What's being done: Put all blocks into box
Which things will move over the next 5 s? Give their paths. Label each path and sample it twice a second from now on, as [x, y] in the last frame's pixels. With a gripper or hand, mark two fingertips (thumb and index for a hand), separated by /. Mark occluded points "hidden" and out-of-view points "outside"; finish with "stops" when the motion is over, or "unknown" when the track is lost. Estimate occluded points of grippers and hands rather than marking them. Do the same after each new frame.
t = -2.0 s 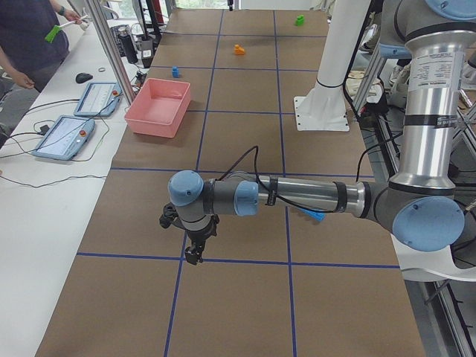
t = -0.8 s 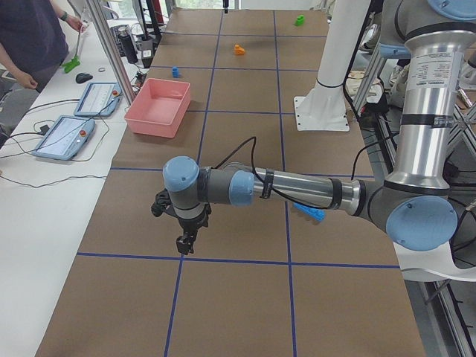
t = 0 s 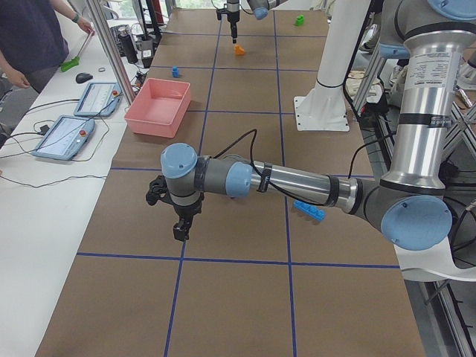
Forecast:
orange block: [239, 50] [239, 50] [239, 50] [238, 49] [233, 39] [227, 30] [214, 34] [197, 46] [180, 58] [171, 70] [170, 84]
hand in image (person's right) on the left: [29, 83]/[27, 89] [36, 80]/[33, 86] [43, 77]/[40, 83] [50, 75]/[48, 80] [60, 72]/[60, 77] [70, 69]/[72, 75] [77, 67]/[81, 72] [83, 67]/[88, 70] [88, 66]/[96, 67] stops
hand in image (person's left, with watch) on the right: [90, 29]/[91, 34] [84, 34]/[87, 38] [79, 38]/[83, 42] [73, 44]/[77, 47] [63, 55]/[66, 59] [54, 65]/[55, 71] [50, 69]/[50, 75] stops
robot's left gripper: [186, 238]/[198, 214] [185, 234]/[197, 211] [184, 231]/[196, 207] [185, 230]/[196, 206] [187, 216]/[196, 193] [202, 185]/[214, 167] [215, 183]/[227, 167] [220, 189]/[231, 174] [222, 192]/[233, 178] stops
robot's right gripper: [234, 44]/[233, 38] [240, 51]/[238, 44] [239, 54]/[237, 47] [238, 53]/[237, 50] [234, 40]/[233, 38] [226, 28]/[227, 26] [212, 26]/[213, 24] [195, 36]/[198, 35] [176, 56]/[180, 54] [164, 69]/[167, 67] [161, 79]/[164, 77]

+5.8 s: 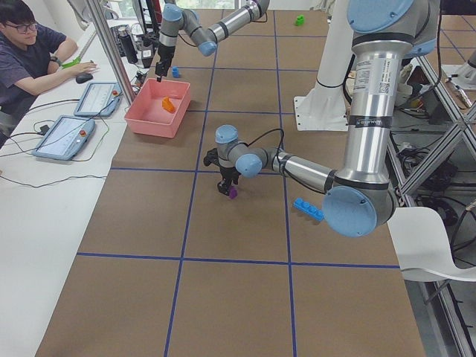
purple block: [230, 190] [225, 166] [219, 143] [209, 118] [173, 85] [161, 85] [148, 86] [145, 87] [148, 93] [154, 110] [155, 115]
robot's left gripper: [226, 195]/[236, 183] [229, 191]/[233, 185] [231, 166]/[234, 160] [213, 120]/[214, 113] [177, 89]/[178, 83] [151, 89]/[152, 83] [149, 91]/[149, 85] [150, 92]/[151, 86] [151, 93]/[150, 82] [153, 90]/[153, 75] [163, 103]/[167, 91]
robot's right gripper: [159, 82]/[164, 77] [156, 68]/[163, 63] [165, 50]/[169, 44] [172, 48]/[173, 40] [172, 56]/[172, 46] [173, 66]/[173, 56] [174, 75]/[173, 65] [176, 78]/[175, 68] [175, 74]/[174, 70] [166, 62]/[166, 59] [160, 63]/[162, 60]

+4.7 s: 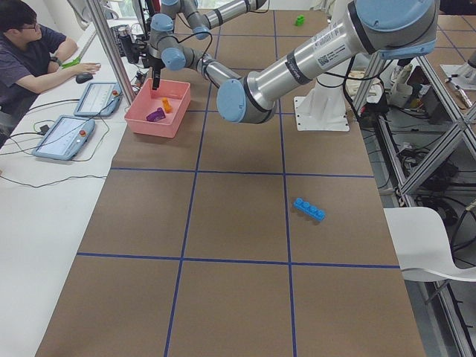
small blue block: hidden hidden hidden [166, 96] [171, 112] [172, 117] stops
robot's left gripper: [155, 90]/[155, 76] [170, 115]/[175, 103] [201, 153]/[209, 139] [225, 172]/[231, 157] [251, 194]/[256, 177] [282, 201]/[284, 184] [300, 207]/[302, 189] [305, 208]/[307, 191] [305, 212]/[308, 195] [306, 215]/[309, 198] [308, 213]/[309, 204]
robot's right gripper: [164, 60]/[164, 57] [160, 67]/[162, 64] [160, 84]/[162, 81] [161, 91]/[163, 87] [159, 87]/[163, 79] [166, 75]/[171, 66] [179, 68]/[183, 59] [183, 66]/[187, 58] [183, 66]/[187, 58] [191, 60]/[194, 50] [207, 43]/[207, 33]

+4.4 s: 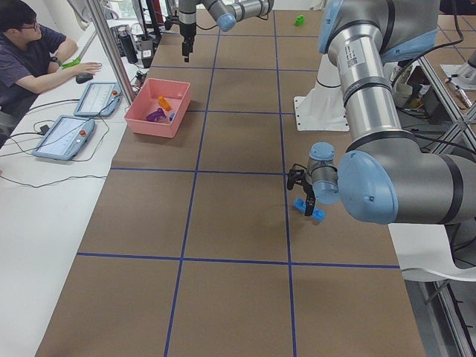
long blue block: [309, 210] [310, 206] [312, 201] [310, 193] [290, 168] [270, 142] [245, 122] [216, 106] [185, 96] [159, 88] [149, 87]
hand in image (person's left, with watch) on the right: [50, 68]/[49, 74] [50, 68]/[49, 74] [50, 68]/[49, 74] [48, 66]/[47, 70] [38, 49]/[35, 48] [28, 33]/[22, 26] [25, 28]/[18, 18] [25, 28]/[19, 19] [26, 29]/[19, 23] stops
robot's left gripper: [306, 214]/[309, 198] [307, 214]/[309, 202] [309, 209]/[311, 203] [310, 194]/[310, 187] [281, 164]/[282, 157] [264, 141]/[264, 133] [243, 119]/[243, 112] [208, 109]/[208, 102] [179, 99]/[179, 92] [154, 88]/[154, 82] [146, 92]/[145, 86]
robot's right gripper: [187, 63]/[191, 54] [205, 47]/[205, 37] [213, 32]/[211, 22] [223, 25]/[220, 16] [225, 25]/[222, 16] [227, 25]/[224, 17] [229, 25]/[226, 16] [237, 23]/[234, 15] [254, 20]/[250, 13] [272, 19]/[267, 12] [281, 20]/[275, 14]

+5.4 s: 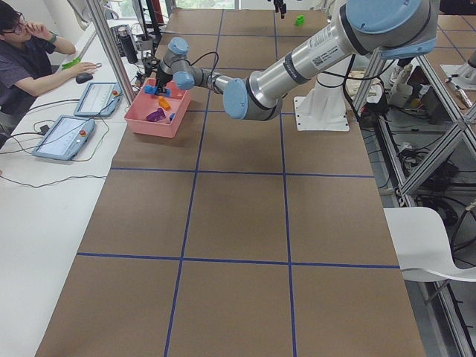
long blue block: [157, 91] [162, 99] [167, 106] [170, 110] stops
hand in image (person's left, with watch) on the right: [26, 30]/[20, 24] [26, 30]/[20, 24] [26, 30]/[20, 24] [27, 30]/[20, 24] [28, 30]/[22, 24] [30, 31]/[25, 23] [32, 32]/[29, 22] [36, 31]/[32, 22] [35, 28]/[31, 20] [33, 24]/[27, 17] [31, 21]/[25, 15]
robot's left gripper: [158, 95]/[157, 90] [164, 94]/[162, 83] [164, 91]/[162, 77] [164, 89]/[162, 74] [165, 88]/[163, 73] [166, 87]/[165, 72] [167, 87]/[165, 71] [167, 86]/[165, 70] [168, 85]/[167, 70] [170, 82]/[169, 66] [172, 82]/[170, 66]
robot's right gripper: [283, 20]/[277, 14] [284, 21]/[279, 15] [290, 20]/[284, 15] [298, 19]/[291, 15] [300, 19]/[294, 15] [298, 22]/[292, 17] [298, 23]/[292, 19] [300, 23]/[294, 20] [299, 24]/[296, 22] [297, 24]/[294, 23] [291, 23]/[288, 22]

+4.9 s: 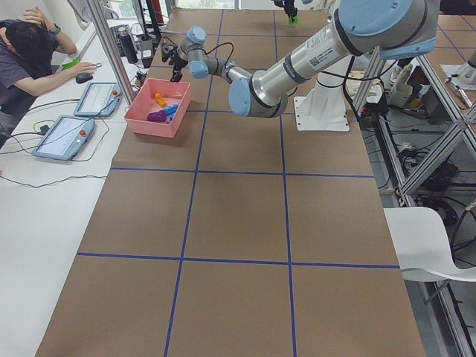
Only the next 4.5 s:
green block: [293, 19] hidden hidden hidden [188, 42] [179, 58] [168, 78] [164, 87] [163, 95] [162, 102]
hand in image (person's right) on the left: [91, 65]/[97, 67] [90, 65]/[97, 67] [89, 64]/[96, 66] [86, 61]/[93, 63] [83, 58]/[90, 60] [80, 57]/[87, 59] [78, 56]/[85, 58] stops
hand in image (person's left, with watch) on the right: [31, 21]/[25, 15] [35, 20]/[30, 13] [44, 25]/[41, 17] [65, 39]/[67, 36] [86, 54]/[92, 54] [88, 56]/[95, 58] [85, 55]/[90, 57] [84, 55]/[89, 58] stops
robot's left gripper: [171, 81]/[170, 66] [172, 84]/[171, 69] [174, 88]/[173, 72] [177, 100]/[176, 84] [169, 123]/[167, 105] [164, 157]/[163, 136] [184, 183]/[185, 161] [193, 201]/[193, 178] [193, 217]/[198, 195] [201, 225]/[211, 204]
robot's right gripper: [292, 23]/[289, 22] [273, 14]/[270, 12] outside [209, 7]/[207, 3] [191, 38]/[190, 35] [171, 63]/[171, 60] [162, 81]/[163, 78] [162, 82]/[163, 74] [171, 50]/[169, 41] [201, 32]/[198, 24]

